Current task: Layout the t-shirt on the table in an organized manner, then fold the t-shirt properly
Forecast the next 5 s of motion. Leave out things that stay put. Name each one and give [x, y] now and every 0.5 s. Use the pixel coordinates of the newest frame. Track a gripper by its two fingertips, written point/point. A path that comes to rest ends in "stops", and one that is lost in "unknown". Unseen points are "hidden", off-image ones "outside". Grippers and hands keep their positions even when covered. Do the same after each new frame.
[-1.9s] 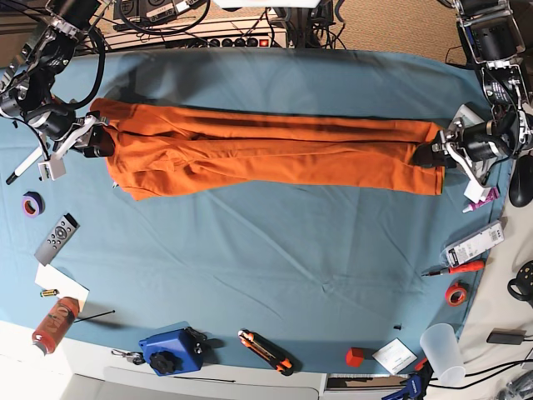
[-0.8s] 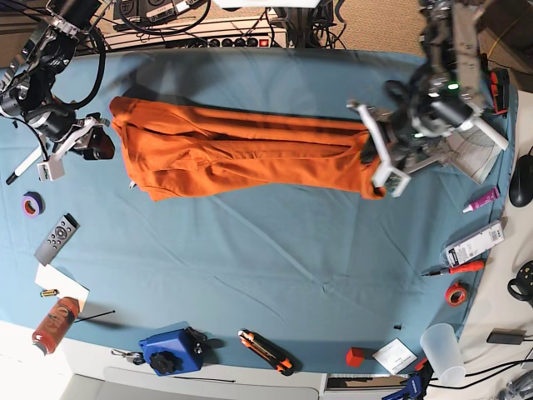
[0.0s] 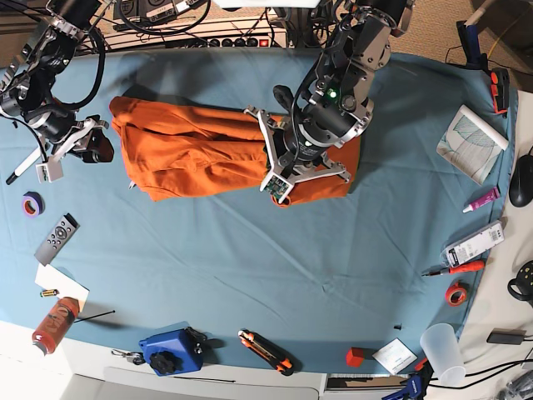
orange t-shirt: [232, 153] [229, 153] [225, 152] [223, 152] [223, 152] [225, 152] [218, 152] [176, 160] [157, 166] [169, 171] [194, 168]
robot's left gripper: [275, 175]/[270, 172] [266, 187]/[242, 170] [340, 170]/[325, 165] [334, 164]/[320, 159] [334, 165]/[320, 160] [334, 164]/[320, 160] [334, 165]/[320, 160] [300, 166]/[286, 159] [368, 170]/[353, 168] [460, 139]/[447, 141] [485, 130]/[472, 133]
robot's right gripper: [114, 151]/[103, 152] [114, 151]/[103, 153] [115, 153]/[105, 155] [120, 156]/[108, 159] [121, 149]/[104, 150] [165, 145]/[151, 147] [169, 147]/[167, 147] [89, 182]/[87, 182] [80, 193]/[78, 193] [150, 198]/[147, 199] [214, 177]/[212, 178]

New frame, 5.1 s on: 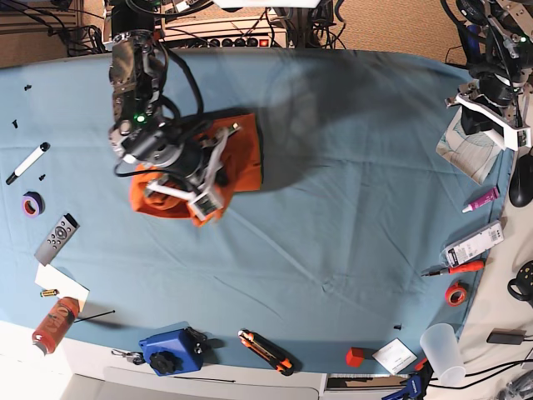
orange t-shirt: [199, 168] [207, 164] [207, 164] [207, 164] [207, 157] [209, 154] [212, 154] [213, 154] [211, 153] stops
robot's left gripper: [483, 132]/[471, 135] [477, 138]/[465, 140] [466, 148]/[454, 150] [376, 154]/[363, 150] [365, 155]/[351, 150] [366, 155]/[352, 150] [366, 155]/[352, 150] [366, 155]/[352, 150] [358, 168]/[344, 163] [284, 154]/[254, 134] [274, 152]/[239, 147]
robot's right gripper: [221, 172]/[218, 174] [247, 142]/[236, 154] [228, 190]/[228, 190] [174, 201]/[174, 202] [196, 144]/[196, 144] [222, 131]/[222, 131] [235, 173]/[234, 173] [254, 181]/[253, 181] [187, 138]/[187, 138] [184, 138]/[184, 138] [113, 160]/[113, 160]

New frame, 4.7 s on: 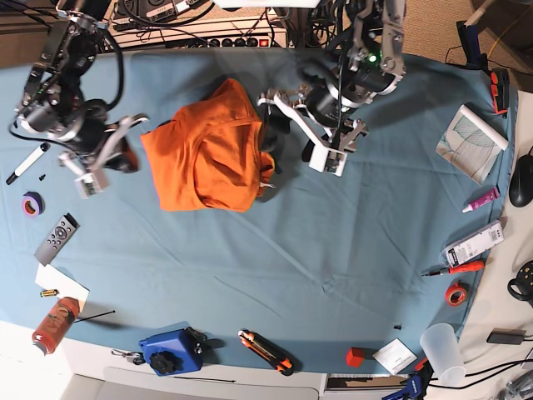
orange t-shirt: [209, 152] [207, 152] [206, 151] [224, 139] [292, 156] [302, 177] [286, 190] [278, 199] stops
robot's left gripper: [302, 163]/[263, 152] [263, 152]/[231, 148] [242, 146]/[235, 146] [239, 133]/[234, 131] [335, 150]/[331, 146] [336, 203]/[334, 197] [267, 234]/[266, 228] [292, 262]/[286, 247] [307, 275]/[299, 261] [389, 258]/[389, 257] [430, 201]/[429, 200]
robot's right gripper: [142, 159]/[142, 159] [108, 159]/[108, 159] [107, 160]/[106, 160] [81, 167]/[80, 167] [80, 168]/[80, 168] [79, 168]/[79, 168] [79, 168]/[79, 168] [79, 166]/[79, 166] [80, 166]/[79, 166] [79, 169]/[79, 169] [94, 174]/[94, 174]

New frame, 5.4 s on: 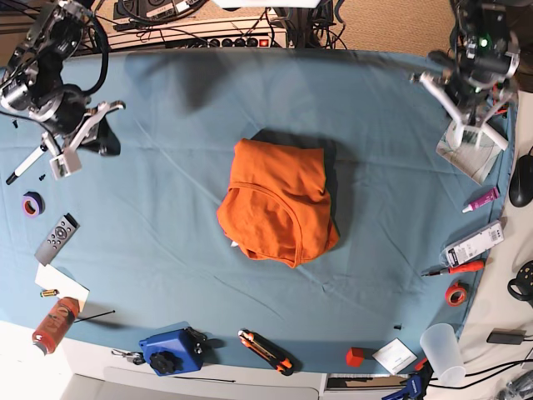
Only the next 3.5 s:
robot's left gripper: [452, 121]/[452, 121] [443, 47]/[443, 47] [441, 4]/[441, 4] outside outside outside outside outside
robot's right gripper: [120, 145]/[120, 145] [142, 106]/[142, 107] [151, 56]/[150, 56] outside outside outside outside [179, 4]/[179, 5]

